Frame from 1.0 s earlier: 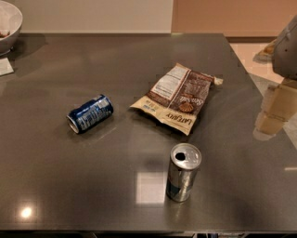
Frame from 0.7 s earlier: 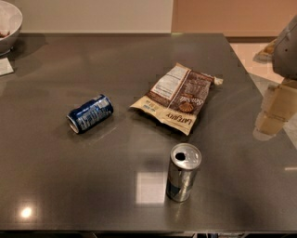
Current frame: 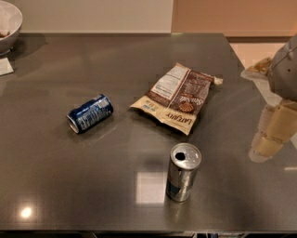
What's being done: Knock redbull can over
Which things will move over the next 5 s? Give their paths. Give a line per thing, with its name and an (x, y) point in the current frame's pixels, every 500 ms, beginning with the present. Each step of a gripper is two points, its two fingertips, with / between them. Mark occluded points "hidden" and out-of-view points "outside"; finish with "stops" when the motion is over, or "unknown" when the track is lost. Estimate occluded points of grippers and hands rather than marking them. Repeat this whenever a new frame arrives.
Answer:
silver Red Bull can: (183, 172) (183, 172) (183, 172) (183, 172) (183, 172) (183, 172) (183, 172) (182, 169) (180, 162) (175, 154) (178, 150)
robot gripper: (242, 74)/(255, 159) (228, 91)/(242, 181) (214, 107)/(229, 203) (205, 113)/(217, 209) (195, 119)/(205, 215) (187, 125)/(193, 216) (180, 132)/(182, 207) (174, 144)/(172, 182) (174, 139)/(170, 172) (170, 135)/(166, 164) (171, 133)/(170, 160)

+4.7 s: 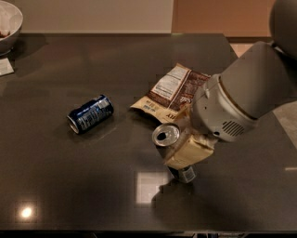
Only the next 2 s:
silver Red Bull can: (174, 152) (180, 148) (183, 146) (184, 145) (186, 145)
robot gripper: (169, 135)/(166, 163) (173, 132)/(172, 159) (175, 131)/(175, 157) stops

